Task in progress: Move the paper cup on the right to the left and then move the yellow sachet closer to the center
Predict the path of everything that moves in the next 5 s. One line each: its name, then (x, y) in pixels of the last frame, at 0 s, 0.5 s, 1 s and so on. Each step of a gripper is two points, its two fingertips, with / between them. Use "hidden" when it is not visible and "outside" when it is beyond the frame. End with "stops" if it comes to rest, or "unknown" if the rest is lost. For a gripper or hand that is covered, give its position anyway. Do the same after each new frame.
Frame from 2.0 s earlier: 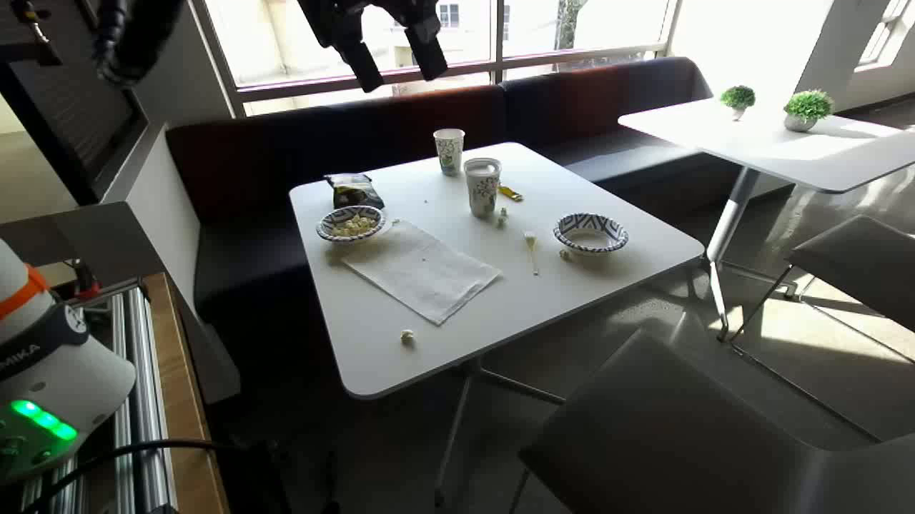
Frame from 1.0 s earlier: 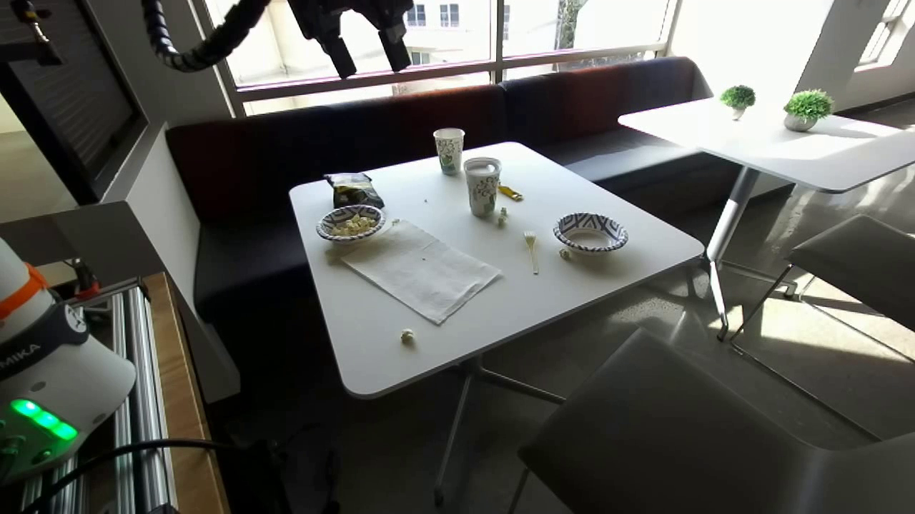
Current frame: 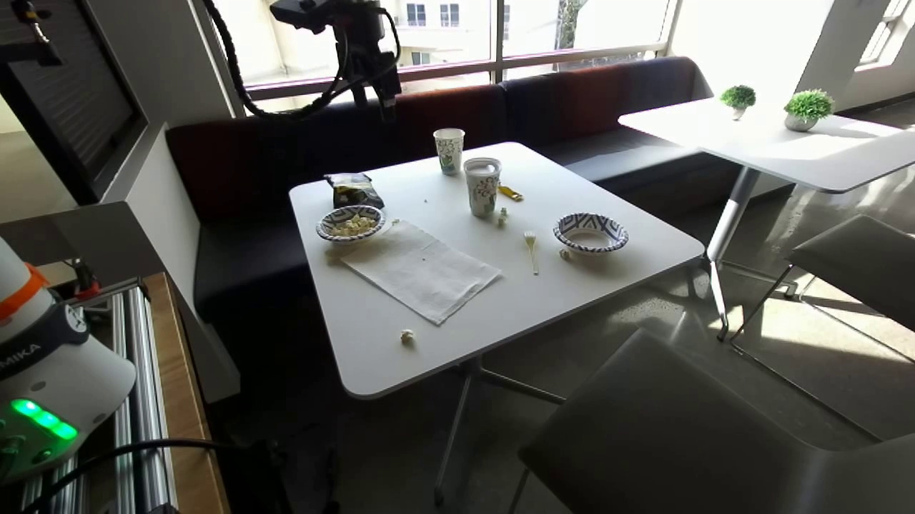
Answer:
patterned paper cup: (482, 187) (482, 187) (482, 187) (482, 188) (483, 188) (483, 188) (482, 188) (480, 183) (479, 177) (434, 135) (382, 124)
gripper: (390, 121)/(364, 109) (388, 115)/(362, 104) (400, 127)/(387, 108) (440, 148)/(435, 124) (472, 169)/(471, 143) (480, 183)/(480, 163) (488, 180)/(488, 172) (487, 183)/(487, 178) (480, 172)/(480, 170) (438, 127)/(437, 125) (389, 116)/(388, 115)

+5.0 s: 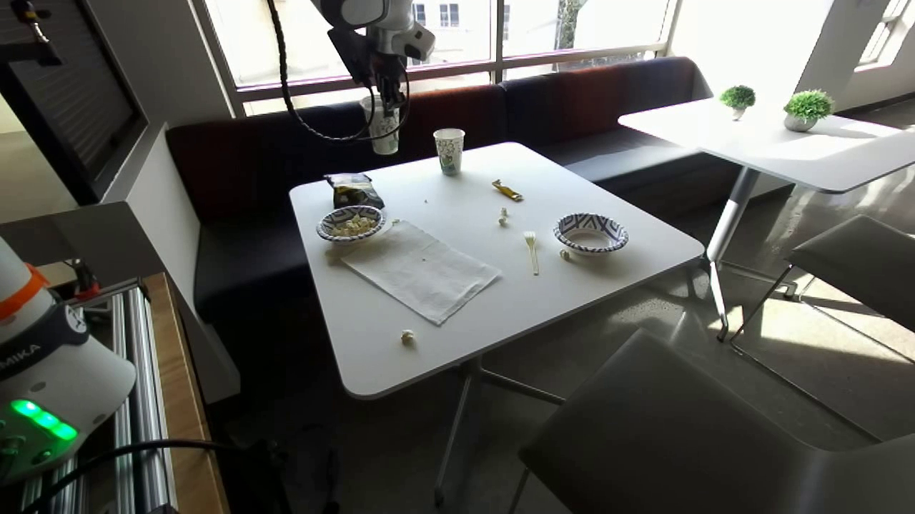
patterned paper cup: (382, 124) (388, 146) (395, 170) stops
gripper: (389, 116)/(388, 115) (393, 137)/(392, 135) (401, 161)/(400, 159) (402, 150)/(391, 137) (439, 124)/(429, 100) (466, 146)/(467, 123) (465, 145)/(464, 121) (473, 169)/(460, 150) (511, 160)/(490, 146) (525, 176)/(513, 168) (514, 179)/(514, 178)

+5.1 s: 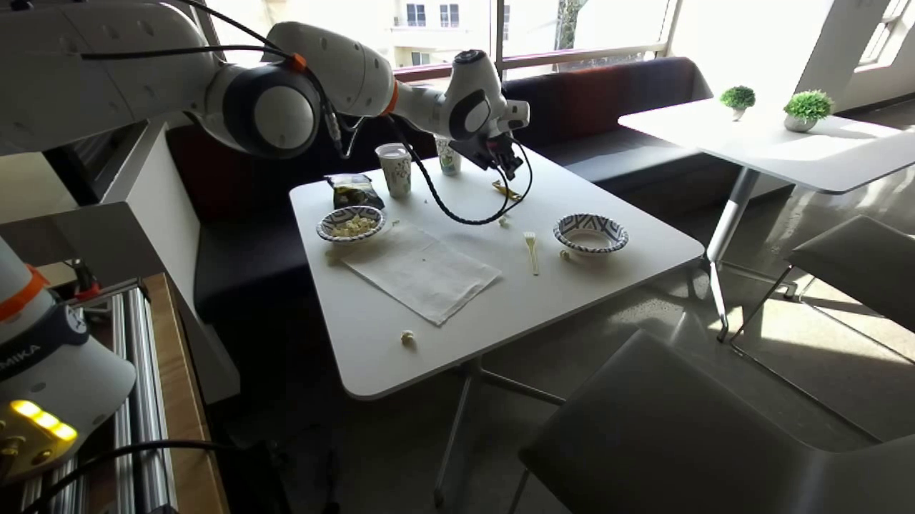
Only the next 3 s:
yellow sachet: (506, 190) (505, 190) (496, 194) (482, 199) (474, 200) (467, 202) (462, 203)
gripper: (512, 178)/(512, 178) (507, 186)/(507, 186) (501, 188)/(501, 187) (482, 198)/(482, 198) (470, 201)/(470, 201) (486, 140)/(474, 130) (454, 113)/(429, 99)

